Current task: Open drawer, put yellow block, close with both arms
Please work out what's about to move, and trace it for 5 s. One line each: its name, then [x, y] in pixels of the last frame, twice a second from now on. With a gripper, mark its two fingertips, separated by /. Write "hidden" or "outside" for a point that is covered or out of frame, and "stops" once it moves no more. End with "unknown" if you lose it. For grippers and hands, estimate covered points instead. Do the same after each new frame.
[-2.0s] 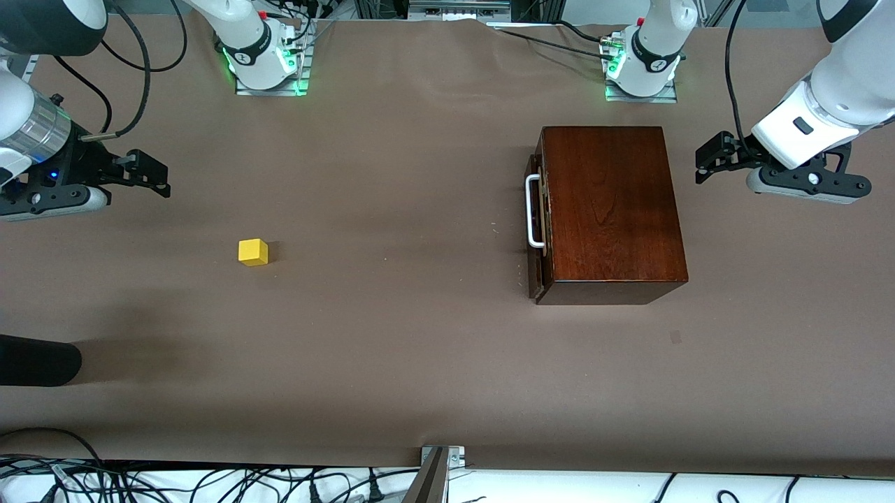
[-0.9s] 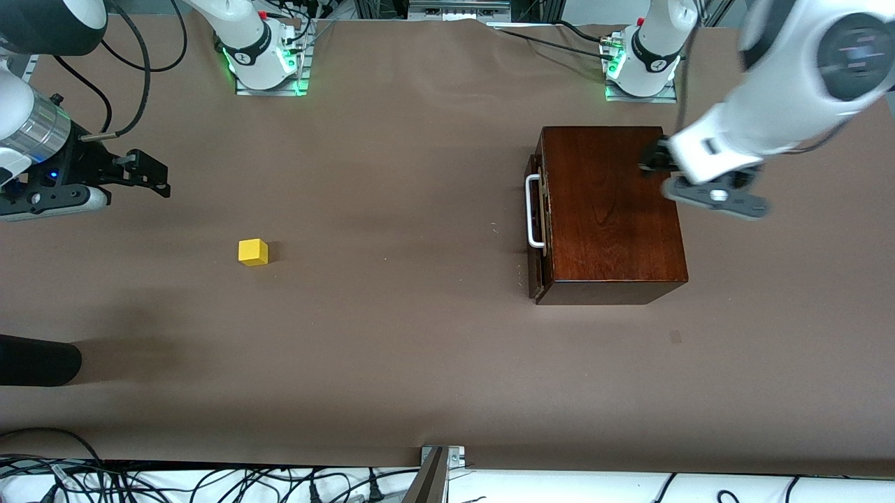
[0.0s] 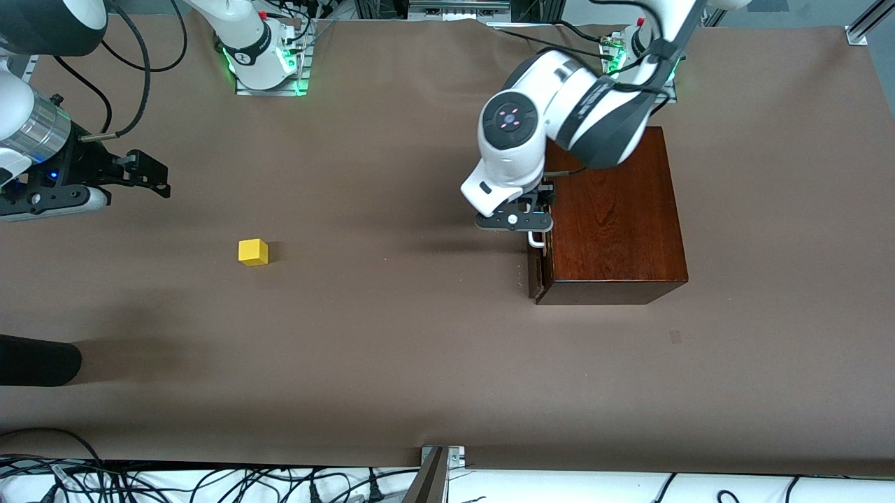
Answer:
yellow block: [253, 251] [253, 251] [253, 251] [253, 251] [253, 251] [253, 252] [253, 253] [251, 253] [277, 254] [317, 257] [424, 226]
wooden drawer with white handle: [598, 212] [598, 212] [575, 213] [551, 214] [527, 215] stops
robot's left gripper: [494, 200]/[538, 200] [495, 204]/[535, 205] [489, 209]/[527, 210] [444, 210]/[482, 212] [420, 211]/[458, 214] [437, 201]/[482, 200] [582, 214]/[635, 207] [703, 211]/[760, 214] [715, 190]/[769, 193] stops
robot's right gripper: [112, 200]/[166, 194] [108, 204]/[162, 199] [130, 221]/[180, 216] [158, 229]/[205, 223] [201, 247]/[240, 242] [216, 252]/[254, 247] [226, 254]/[263, 249] [235, 252]/[263, 248] [237, 261]/[259, 257] [286, 262]/[308, 248] [410, 232]/[426, 211]

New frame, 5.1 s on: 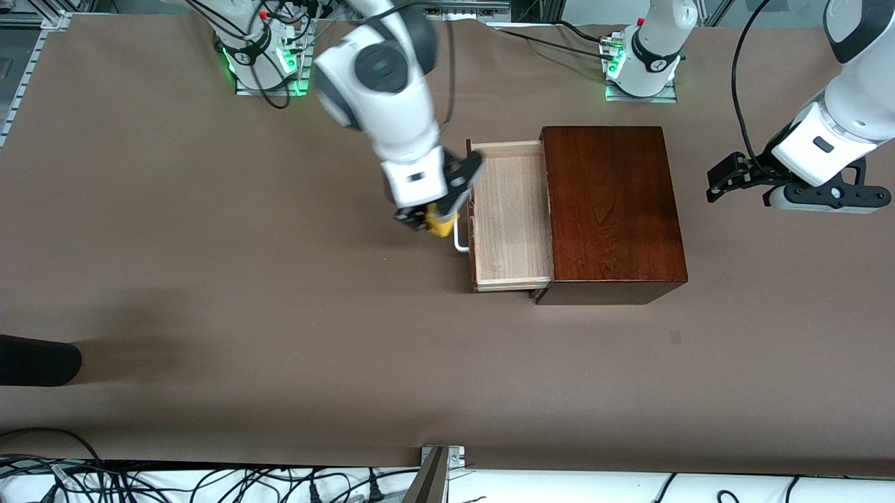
yellow block: [441, 221] [513, 193] [499, 208] [494, 214] stops
robot's left gripper: [715, 193]/[770, 196] [715, 194]/[770, 197] [715, 194]/[770, 197] [714, 193]/[769, 197] [714, 193]/[769, 197] [714, 194]/[769, 197] [713, 193]/[768, 196] [666, 155]/[716, 181] [505, 93]/[530, 136] [451, 144]/[459, 187] [426, 171]/[424, 210]
robot's right gripper: [426, 228]/[440, 207] [504, 206]/[510, 185] [494, 221]/[493, 200] [488, 227]/[487, 207] [487, 232]/[485, 204] [449, 240]/[457, 199] [223, 263]/[270, 218] [109, 203]/[166, 174] [80, 196]/[137, 178] [83, 195]/[141, 179] [88, 195]/[144, 180]

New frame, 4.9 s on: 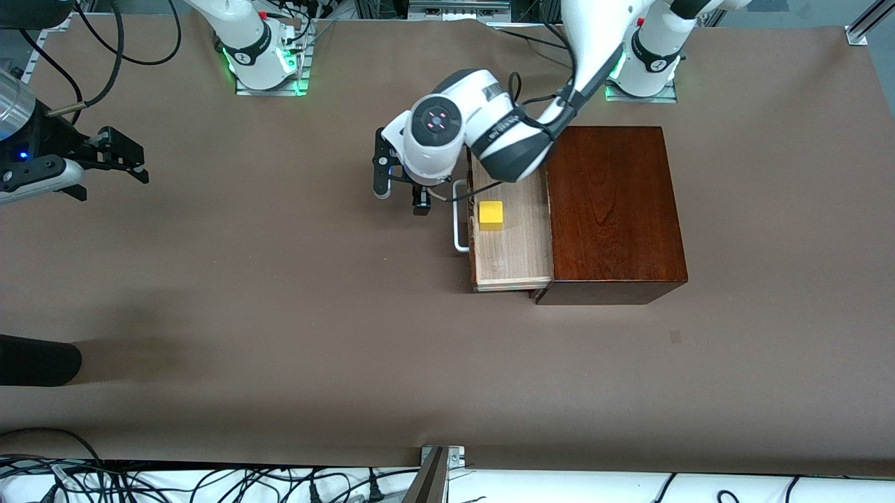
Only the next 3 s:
yellow block: [491, 215] [491, 215] [522, 214] [547, 214] hidden hidden hidden
wooden drawer with white handle: [527, 215] [528, 215] [559, 214] [587, 212] [597, 212] stops
robot's left gripper: [423, 167]/[422, 207] [453, 184]/[453, 222] [487, 178]/[488, 217] [514, 189]/[519, 228] [520, 192]/[526, 231] [550, 205]/[563, 250] [661, 248]/[696, 293]

